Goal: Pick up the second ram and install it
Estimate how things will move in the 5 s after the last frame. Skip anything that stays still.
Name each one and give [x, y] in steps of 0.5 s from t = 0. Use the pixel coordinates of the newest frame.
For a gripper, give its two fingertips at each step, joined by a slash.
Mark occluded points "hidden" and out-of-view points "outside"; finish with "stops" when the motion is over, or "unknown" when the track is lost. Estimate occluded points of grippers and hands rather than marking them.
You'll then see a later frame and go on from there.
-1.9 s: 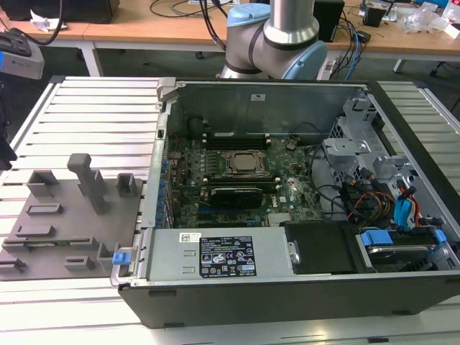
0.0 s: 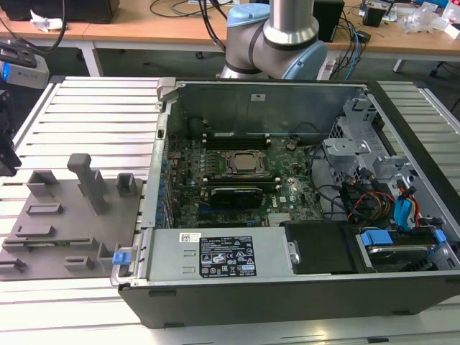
gripper: outside outside outside outside outside outside [1, 213]/outside [3, 215]/outside [4, 216]/[1, 225] stops

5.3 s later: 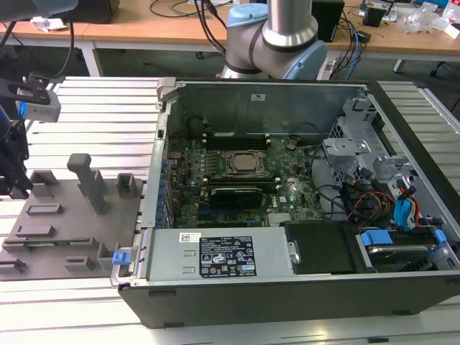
gripper: [5, 224]/[1, 233] [4, 232]/[1, 242] [8, 239]/[5, 248] [14, 241]/[11, 250] [16, 247]/[12, 256] [17, 250]/[14, 259] [19, 253]/[15, 263] [20, 257]/[17, 266] [22, 263]/[18, 272] [28, 269]/[25, 278] [35, 272]/[32, 281]

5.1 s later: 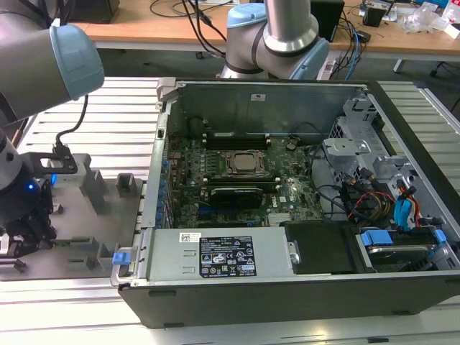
green RAM stick: [48, 244] [48, 244] [48, 244] [47, 244] [47, 244] [47, 244] [47, 244] [45, 243] [43, 241] [41, 239] [39, 236]
gripper: [35, 272]/[33, 281] [37, 273]/[34, 282] [38, 274]/[36, 283] [37, 277]/[36, 281] [37, 278]/[37, 280] [37, 278]/[37, 280] [37, 278]/[37, 280] [35, 276]/[34, 278] [33, 274]/[32, 277] [31, 273]/[30, 275] [28, 271]/[28, 273]

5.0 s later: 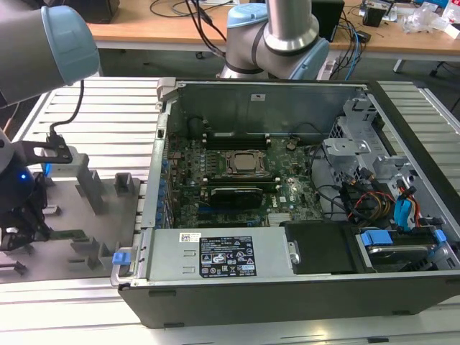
green RAM stick: [39, 236] [37, 234] [35, 231] [33, 227] [30, 224] [28, 221] [26, 217] [24, 214] [21, 211] [19, 207] [16, 204]
gripper: [28, 271]/[28, 273] [26, 269]/[25, 271] [23, 267]/[22, 269] [19, 263]/[18, 266] [16, 261]/[15, 264] [13, 259]/[12, 261] [7, 254]/[6, 257] [5, 252]/[4, 255] [1, 249]/[0, 252] outside outside

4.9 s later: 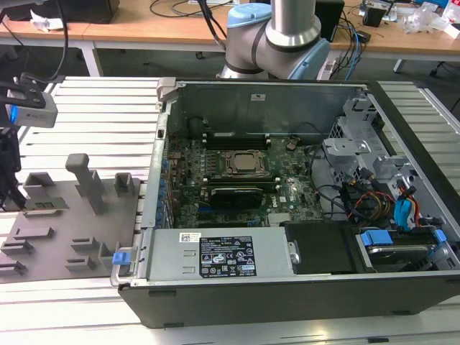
green RAM stick: [17, 205] [14, 201] [12, 199] [10, 195] [7, 191] [3, 182] [1, 176] [0, 172] [0, 167] [0, 160] [0, 149]

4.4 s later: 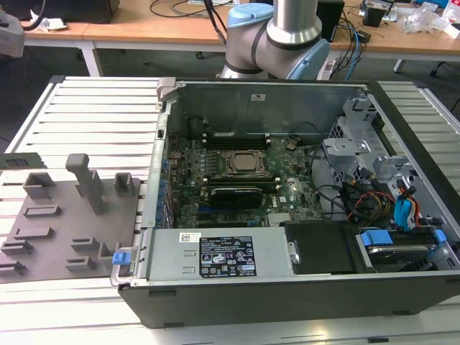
green RAM stick: [0, 162] [0, 151] [0, 139] [0, 124] [0, 117] [1, 113] [4, 113] [16, 113] [34, 113] [48, 113] [61, 113]
gripper: outside outside outside outside outside outside outside outside [10, 147]/[9, 149] [25, 146]/[24, 148] [39, 145]/[39, 147]

